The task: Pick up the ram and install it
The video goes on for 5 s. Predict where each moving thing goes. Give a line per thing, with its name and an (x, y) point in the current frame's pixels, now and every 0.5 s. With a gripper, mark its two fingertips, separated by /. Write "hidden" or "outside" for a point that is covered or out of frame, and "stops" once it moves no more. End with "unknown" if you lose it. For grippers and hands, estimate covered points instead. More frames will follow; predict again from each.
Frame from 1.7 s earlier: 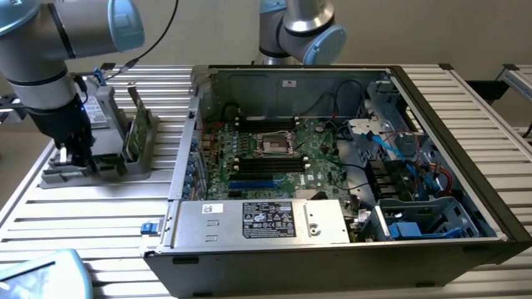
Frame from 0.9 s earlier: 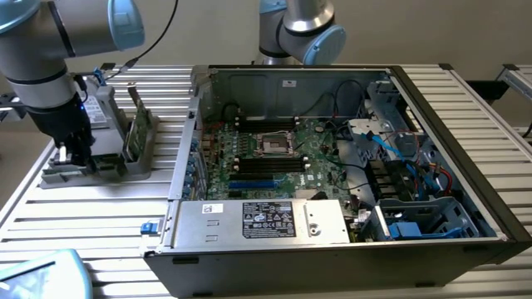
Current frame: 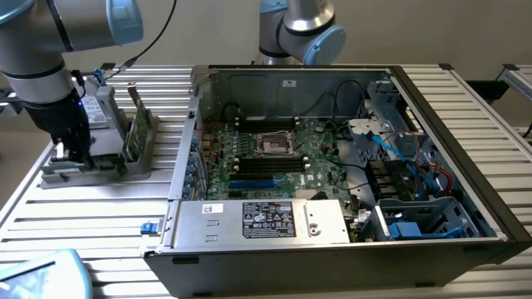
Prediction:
green RAM stick: (77, 167) (74, 163) (71, 159) (68, 155) (67, 148) (66, 142) (66, 134) (70, 124) (74, 114) (80, 102) (86, 90)
gripper: (87, 166)/(87, 168) (86, 164)/(85, 166) (83, 161)/(83, 163) (79, 154)/(78, 155) (77, 148)/(77, 150) (75, 142)/(74, 144) (77, 133)/(76, 135) (81, 124)/(80, 125) (86, 113)/(86, 115) (92, 103)/(92, 104) (99, 91)/(99, 92)

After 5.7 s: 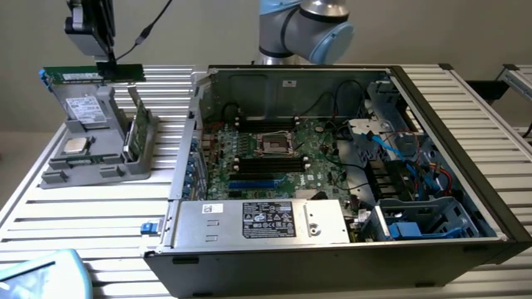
green RAM stick: (95, 74) (108, 68) (120, 62) (135, 58) (151, 58) (167, 58) (183, 58) (199, 57) (213, 57) (228, 57) (242, 57)
gripper: (110, 72)/(110, 74) (120, 61)/(119, 63) (133, 57)/(133, 58) (149, 57)/(149, 58) (165, 56)/(165, 57) (181, 56)/(181, 57) (197, 56)/(197, 57) (213, 55)/(213, 57) (228, 55)/(229, 56) (244, 55)/(244, 56) (259, 55)/(260, 56)

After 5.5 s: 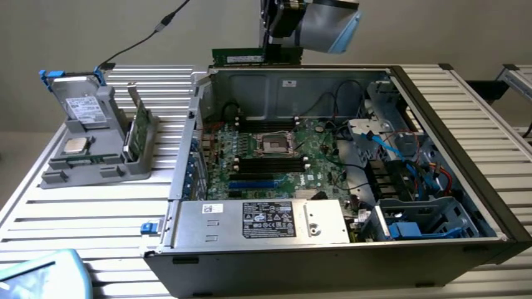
green RAM stick: (257, 56) (261, 58) (265, 59) (270, 61) (275, 64) (280, 67) (281, 72) (282, 76) (282, 82) (282, 86) (282, 87)
gripper: (271, 55)/(272, 56) (274, 56)/(274, 57) (276, 57)/(277, 59) (284, 59)/(284, 60) (290, 61)/(291, 62) (292, 66)/(293, 67) (292, 71)/(293, 72) (293, 76)/(293, 77) (293, 82)/(293, 83) (292, 86)/(293, 87) (292, 86)/(293, 88)

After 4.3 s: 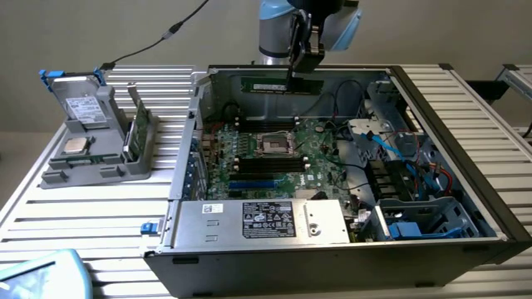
green RAM stick: (282, 86) (282, 87) (282, 88) (282, 89) (282, 90) (280, 94) (280, 99) (278, 103) (277, 107) (275, 111) (274, 115)
gripper: (293, 85)/(293, 86) (292, 86)/(293, 88) (292, 86)/(293, 88) (292, 86)/(293, 88) (292, 89)/(292, 90) (291, 94)/(292, 95) (291, 98)/(291, 99) (290, 102)/(290, 104) (288, 107)/(288, 108) (285, 111)/(286, 112) (284, 115)/(285, 117)

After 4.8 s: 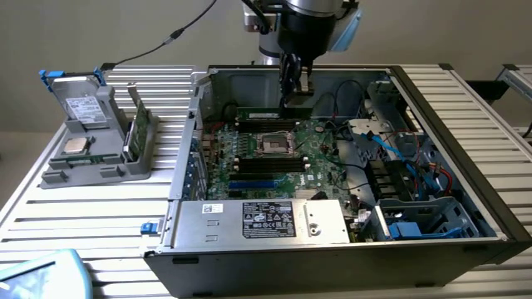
green RAM stick: (274, 114) (274, 118) (273, 122) (273, 126) (273, 130) (273, 133) (272, 137) (272, 140) (271, 143) (271, 146) (271, 149)
gripper: (284, 114)/(285, 115) (284, 118)/(284, 119) (283, 122)/(284, 123) (283, 125)/(283, 127) (282, 129)/(283, 130) (282, 132)/(282, 134) (281, 136)/(282, 137) (280, 139)/(281, 140) (280, 142)/(280, 144) (279, 146)/(280, 147) (279, 148)/(279, 149)

